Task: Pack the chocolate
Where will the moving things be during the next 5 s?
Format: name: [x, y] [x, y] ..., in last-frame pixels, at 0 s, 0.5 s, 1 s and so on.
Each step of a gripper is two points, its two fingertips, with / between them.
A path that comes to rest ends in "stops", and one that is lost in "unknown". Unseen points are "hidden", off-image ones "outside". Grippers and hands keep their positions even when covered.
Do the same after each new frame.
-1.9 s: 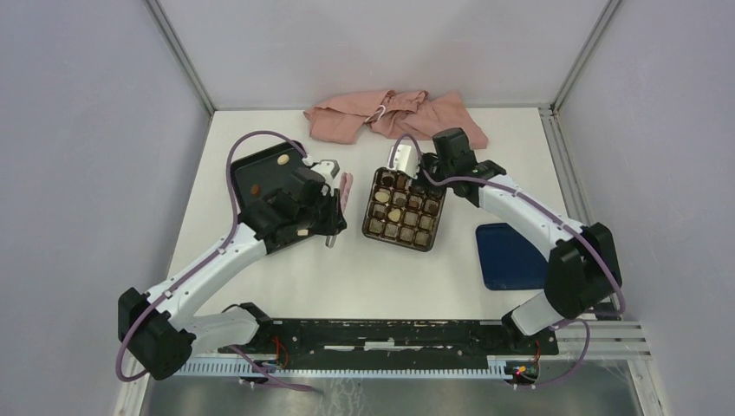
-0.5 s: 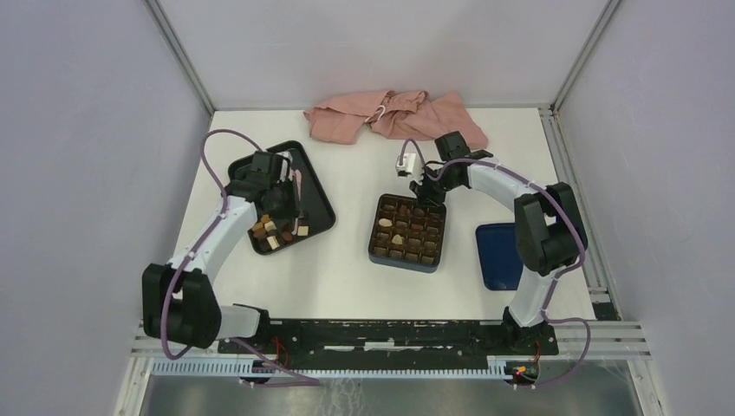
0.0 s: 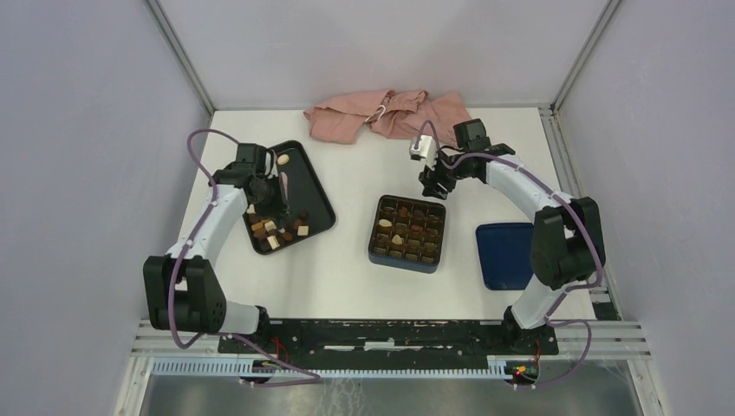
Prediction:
pink-tipped tongs: [284, 200] [262, 207] [249, 209] [248, 204] [249, 194] [252, 192] [253, 191] [254, 191] [258, 189] [270, 186] [295, 193]
robot's left gripper: [283, 216]/[290, 214] [265, 228]/[271, 224] [256, 222]/[260, 217] [257, 225]/[263, 221] [258, 217]/[264, 214] [258, 212]/[265, 208] [259, 215]/[267, 211] [260, 213]/[268, 209] [264, 214]/[272, 211] [272, 215]/[280, 212] [294, 217]/[301, 215]

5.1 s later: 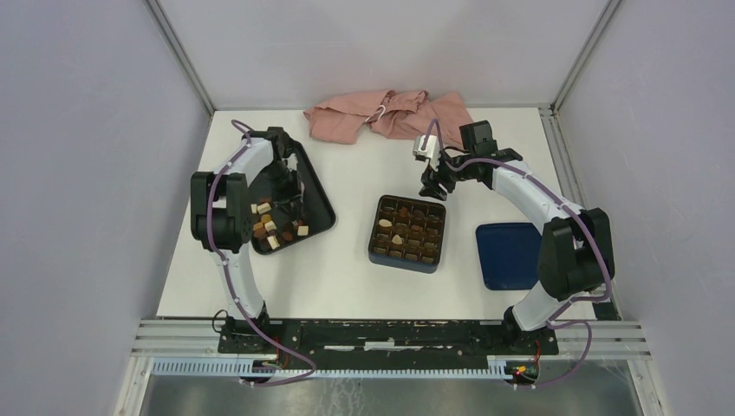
blue chocolate box with compartments: [408, 233] [408, 233] [408, 233] [408, 233] [408, 233] [408, 233] [408, 233] [408, 233] [409, 235] [405, 223] [397, 211]
pink-tipped tongs: [299, 194] [302, 197] [303, 198] [303, 200] [303, 199] [305, 197] [303, 209] [304, 210] [304, 217] [307, 219] [313, 218]
robot's left gripper: [296, 218]/[303, 216] [297, 221]/[305, 219] [298, 222]/[306, 220] [297, 224]/[305, 222] [297, 223]/[305, 222] [300, 213]/[307, 211] [300, 226]/[307, 224] [302, 224]/[309, 222] [302, 235]/[309, 233] [305, 236]/[313, 235] [311, 235]/[318, 234]
robot's right gripper: [420, 193]/[424, 175] [420, 193]/[424, 175] [420, 193]/[424, 175] [420, 193]/[424, 175] [420, 193]/[424, 175] [416, 208]/[419, 186] [421, 209]/[423, 187] [420, 208]/[421, 193] [416, 203]/[416, 202] [416, 192]/[416, 192] [411, 177]/[411, 177]

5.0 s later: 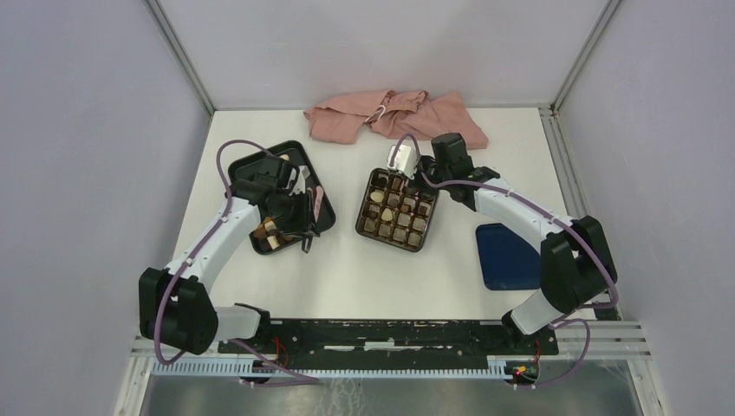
blue chocolate box with compartments: [396, 210] [397, 214] [401, 215] [403, 217] [404, 218] [404, 223] stops
pink-tipped tongs: [314, 218] [349, 231] [373, 240] [388, 246] [389, 246] [383, 237] [352, 219] [320, 216] [307, 227] stops
robot's left gripper: [312, 235]/[319, 234] [346, 247]/[352, 248] [378, 268]/[384, 269] [384, 262]/[391, 263] [381, 262]/[393, 264] [381, 251]/[390, 253] [345, 231]/[354, 232] [312, 232]/[322, 231] [301, 245]/[311, 244] [298, 256]/[308, 255] [295, 247]/[306, 247]
robot's right gripper: [411, 177]/[411, 177] [413, 183]/[413, 183] [416, 185]/[416, 185] [416, 185]/[416, 185] [415, 187]/[415, 187] [415, 192]/[415, 192] [415, 198]/[416, 195] [421, 191]/[427, 176] [418, 190]/[423, 174] stops

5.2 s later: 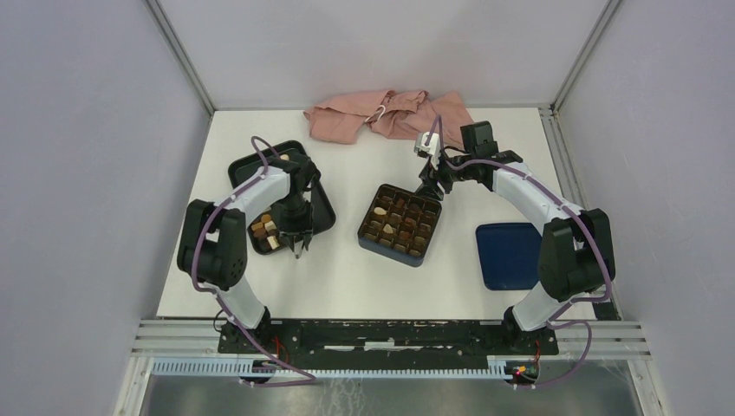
blue chocolate box with compartments: [400, 225] [400, 225] [400, 225] [400, 225] [400, 225] [400, 226] [401, 229] [395, 218] [388, 216] stops
pink-tipped tongs: [304, 228] [304, 228] [306, 222] [308, 215] [307, 217] [306, 219] [305, 221] [309, 225] [328, 227] [372, 245] [386, 252]
robot's left gripper: [295, 249]/[306, 249] [294, 249]/[306, 248] [302, 242]/[310, 241] [305, 234]/[313, 234] [303, 240]/[311, 239] [302, 239]/[310, 238] [302, 237]/[310, 236] [304, 241]/[311, 240] [322, 241]/[329, 241] [368, 262]/[375, 264] [385, 265]/[392, 267]
robot's right gripper: [416, 192]/[419, 176] [415, 193]/[419, 177] [415, 192]/[419, 176] [415, 192]/[419, 176] [416, 197]/[420, 181] [420, 202]/[424, 190] [417, 200]/[417, 199] [411, 187]/[411, 187] stops

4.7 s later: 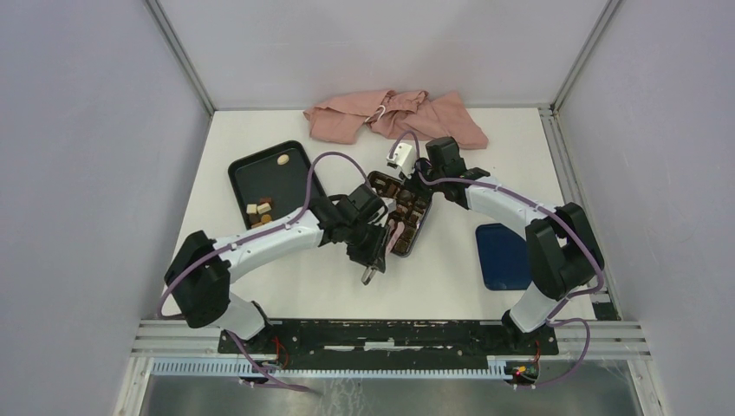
blue chocolate box with compartments: [389, 214] [389, 214] [389, 214] [395, 213] [402, 213] [407, 202] [415, 195] stops
pink-tipped tongs: [384, 252] [388, 252] [392, 253] [369, 239] [335, 219] [331, 221] [330, 220] [328, 218] [314, 210] [290, 192] [290, 184]
robot's left gripper: [377, 267]/[384, 269] [387, 265]/[394, 268] [383, 266]/[393, 270] [382, 255]/[391, 258] [341, 241]/[351, 242] [325, 238]/[334, 237] [326, 235]/[335, 234] [325, 234]/[334, 233] [320, 230]/[329, 230] [286, 215]/[295, 212] [274, 183]/[283, 180]
robot's right gripper: [409, 185]/[409, 185] [408, 185]/[409, 185] [409, 185]/[409, 185] [410, 186]/[410, 186] [423, 189]/[424, 189] [432, 188]/[433, 187] [447, 195]/[448, 195] [447, 196]/[449, 196] [439, 185]/[450, 185] [434, 141]/[458, 117] [418, 191]/[426, 163]

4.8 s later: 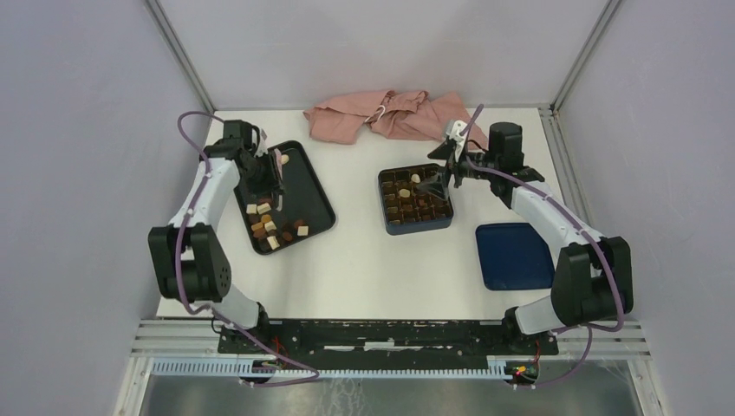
pink-tipped tongs: [279, 180] [303, 188] [327, 196] [351, 203] [360, 203] [369, 203] [377, 208] [381, 210] [380, 215] stops
robot's left gripper: [277, 196]/[286, 192] [274, 188]/[283, 185] [288, 199]/[296, 196] [354, 218]/[359, 221] [365, 209]/[371, 212] [374, 213]/[381, 215] [382, 217]/[388, 220] [383, 217]/[391, 221] [378, 220]/[389, 225] stops
robot's right gripper: [418, 183]/[428, 155] [419, 191]/[426, 162] [416, 196]/[422, 166] [411, 195]/[411, 163] [390, 192]/[397, 173] [372, 195]/[383, 183] [371, 193]/[383, 186] [372, 194]/[377, 192] [372, 201]/[376, 203] stops

